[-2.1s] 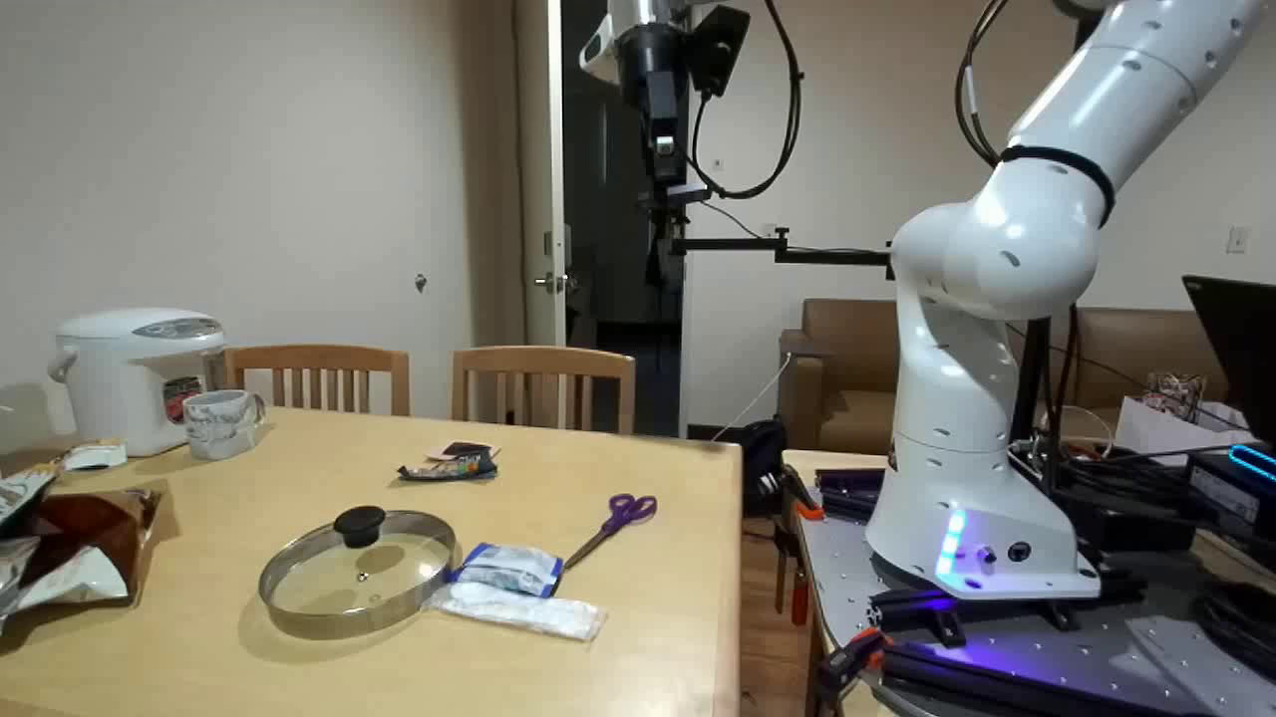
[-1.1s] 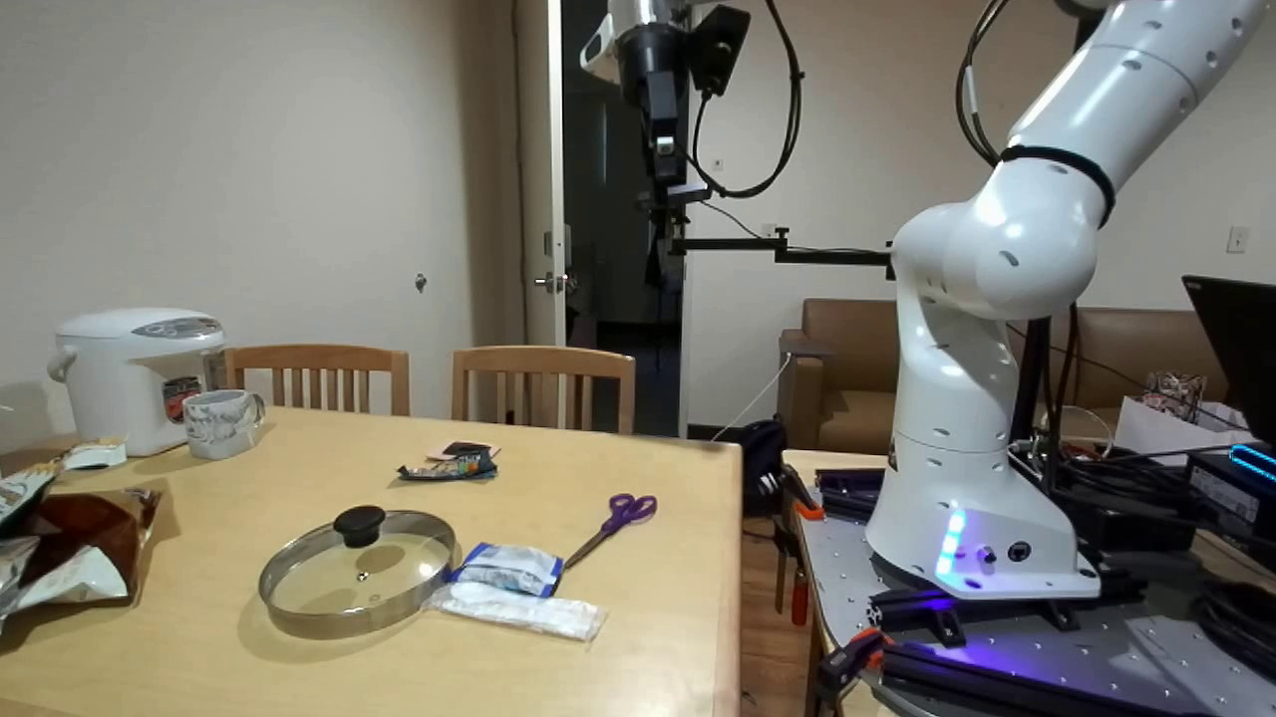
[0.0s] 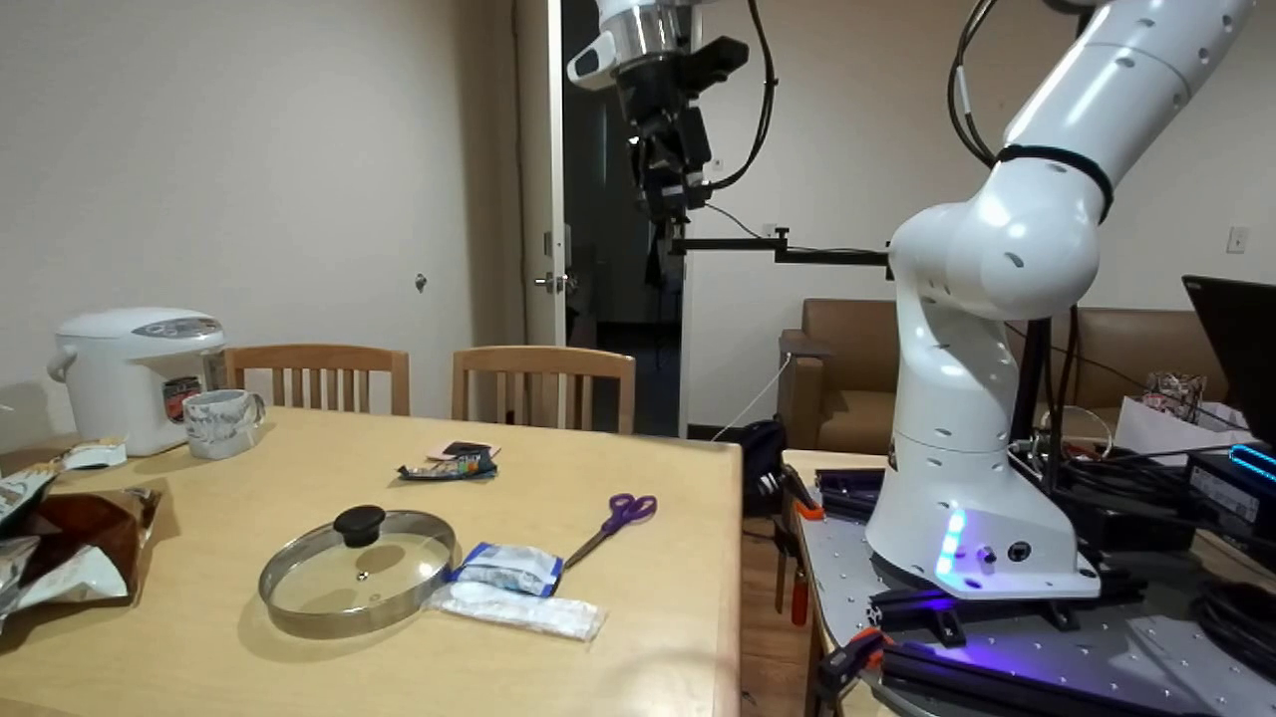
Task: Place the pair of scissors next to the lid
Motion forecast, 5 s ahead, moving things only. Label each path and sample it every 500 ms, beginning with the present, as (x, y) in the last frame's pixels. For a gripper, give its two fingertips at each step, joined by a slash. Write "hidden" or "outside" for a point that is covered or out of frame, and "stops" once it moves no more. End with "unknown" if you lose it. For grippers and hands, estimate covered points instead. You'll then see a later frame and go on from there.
gripper: (661, 218)/(694, 210) (643, 213)/(677, 211) (614, 245)/(656, 255) (613, 297)/(659, 304) (616, 329)/(666, 330) (627, 354)/(677, 353) (632, 369)/(682, 370) (619, 366)/(668, 371) (614, 406)/(663, 409) (606, 442)/(656, 443) (621, 473)/(669, 470)

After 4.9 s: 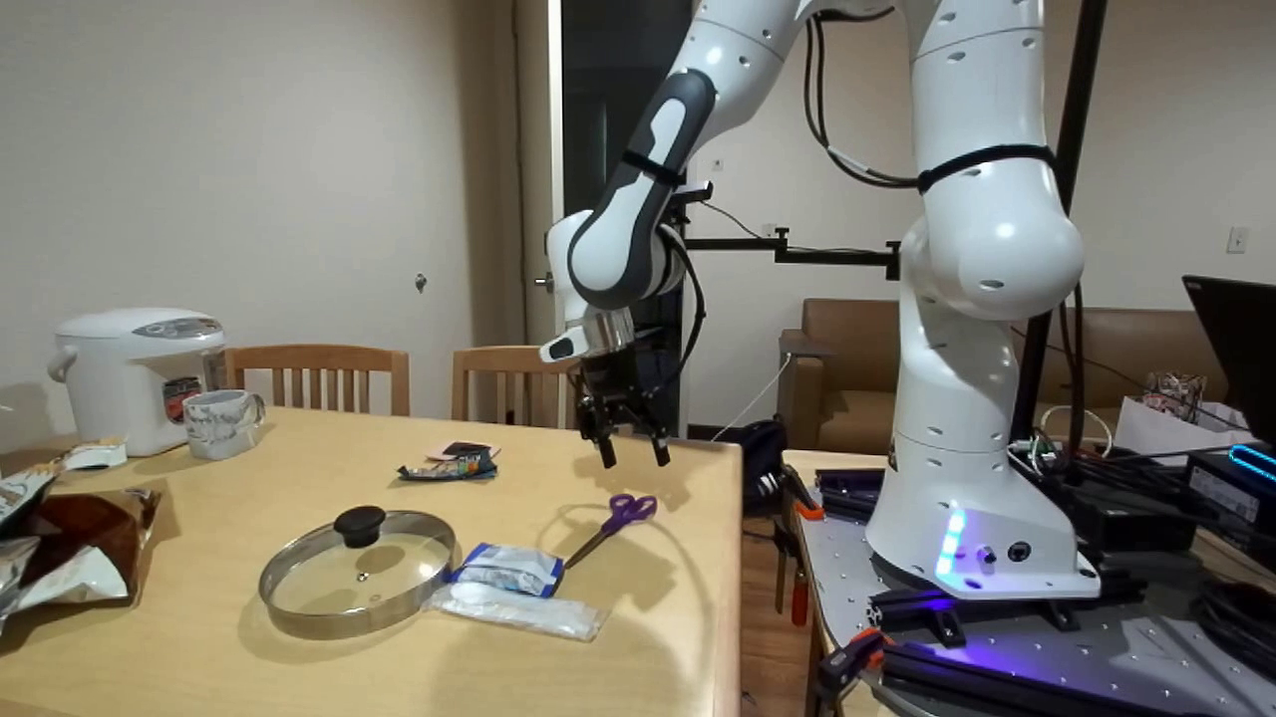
gripper: (614, 465)/(663, 464) (632, 489)/(679, 485) (615, 480)/(663, 481) (613, 478)/(661, 480) (602, 491)/(651, 494) (597, 493)/(644, 501) (615, 501)/(659, 509) (620, 502)/(661, 513) (621, 503)/(661, 514) (612, 494)/(654, 504) (606, 495)/(649, 505)

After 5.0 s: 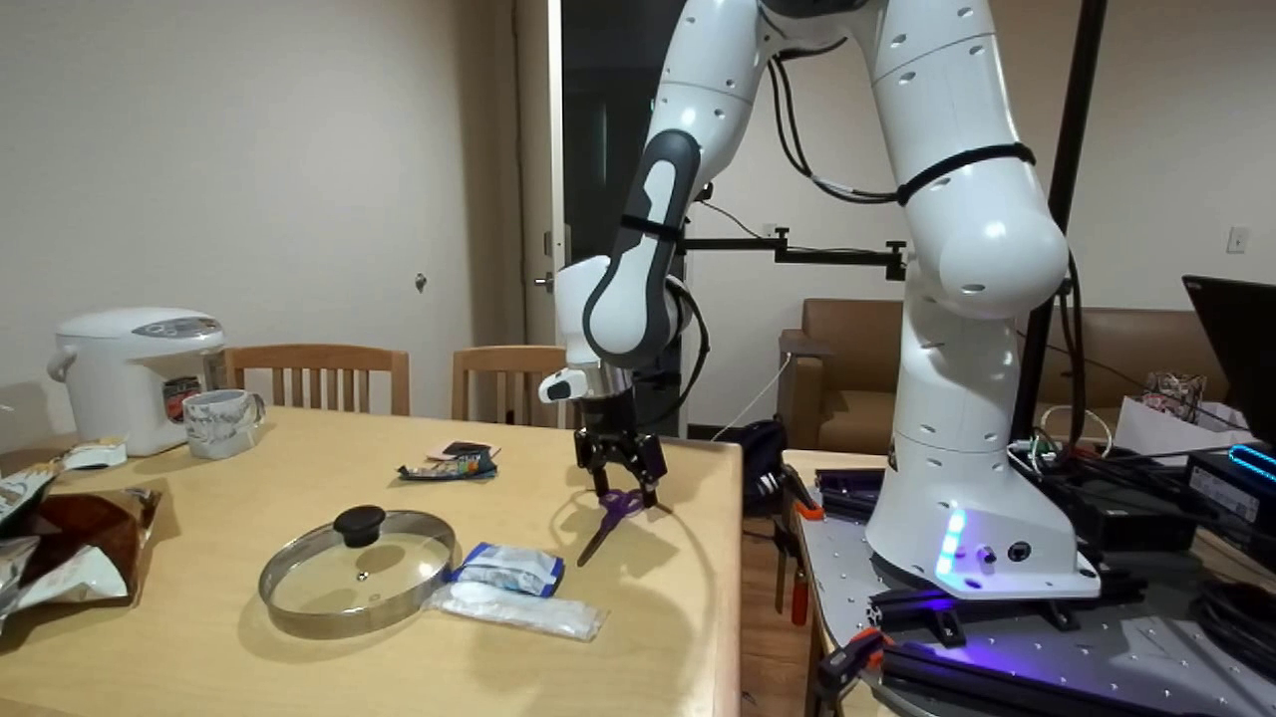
purple-handled scissors: (612, 518) (612, 518) (612, 518) (609, 520) (608, 520) (604, 519) (593, 517) (586, 515) stops
gripper: (606, 495)/(649, 505) (602, 499)/(647, 508) (611, 504)/(656, 509) (597, 505)/(644, 508) (599, 511)/(651, 511) (599, 511)/(650, 511) (580, 514)/(636, 516) (578, 514)/(635, 517) (569, 507)/(626, 511) (563, 509)/(622, 513) (571, 517)/(631, 512)

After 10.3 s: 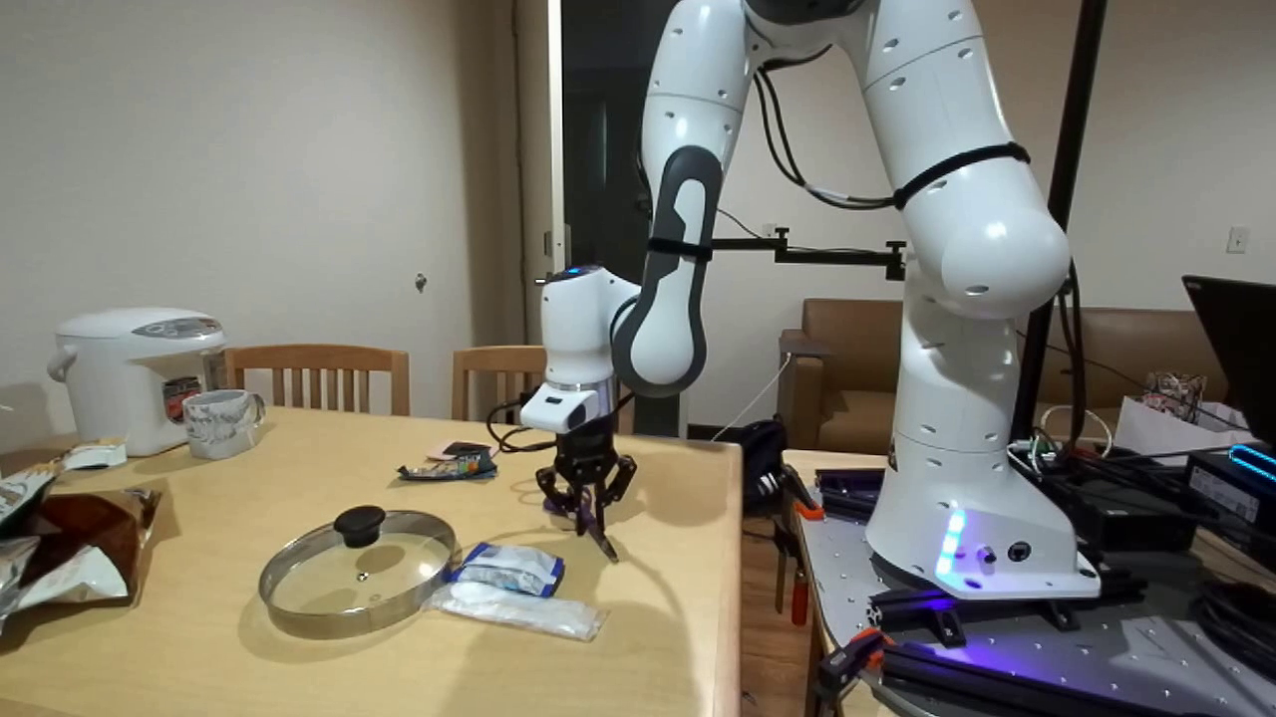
purple-handled scissors: (580, 514) (577, 491) (575, 468) (572, 446) (571, 439) (560, 437) (546, 461) (530, 488) (518, 503) (518, 512) (520, 513)
gripper: (582, 531)/(600, 527) (585, 528)/(598, 526) (573, 494)/(586, 493) (569, 465)/(582, 465) (562, 449)/(574, 450) (543, 441)/(551, 442) (527, 467)/(530, 468) (511, 490)/(509, 490) (497, 508)/(491, 507) (497, 514)/(491, 516) (502, 512)/(496, 516)

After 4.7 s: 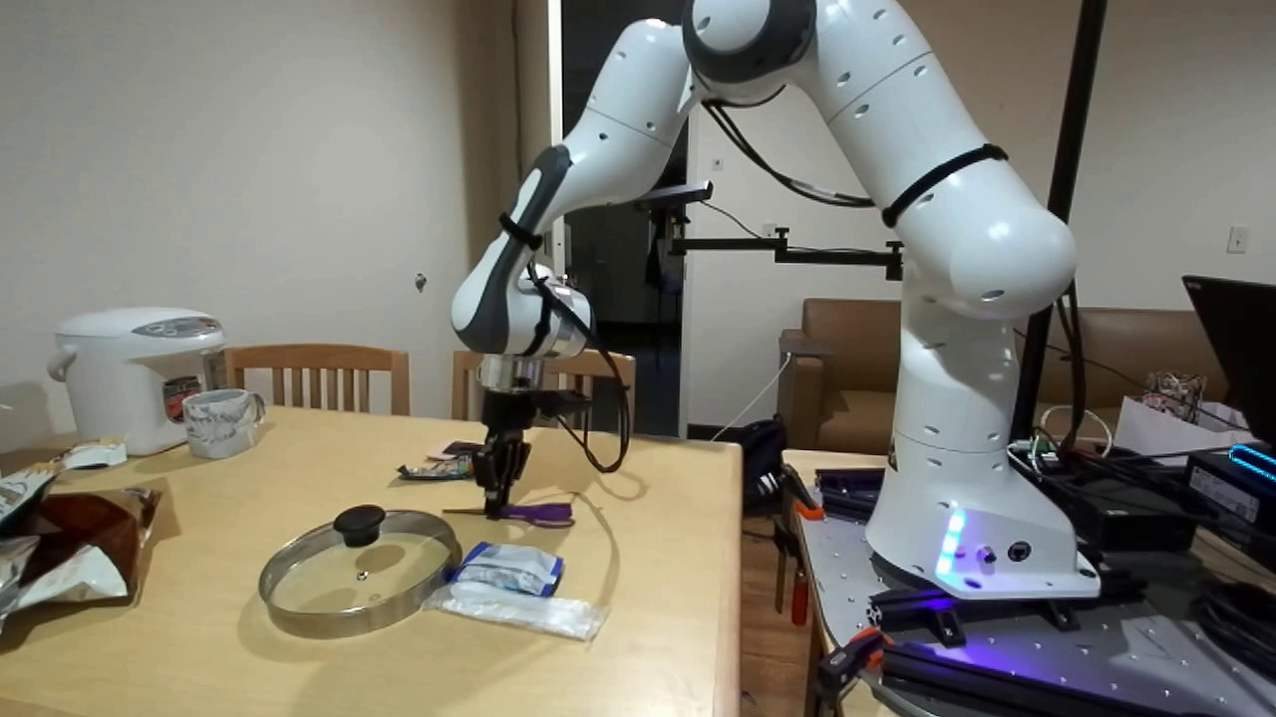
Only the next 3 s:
gripper: (499, 513)/(493, 516) (501, 514)/(496, 519) (504, 514)/(501, 521) (504, 515)/(497, 534) (500, 495)/(491, 519) (504, 457)/(502, 479) (555, 449)/(570, 463)

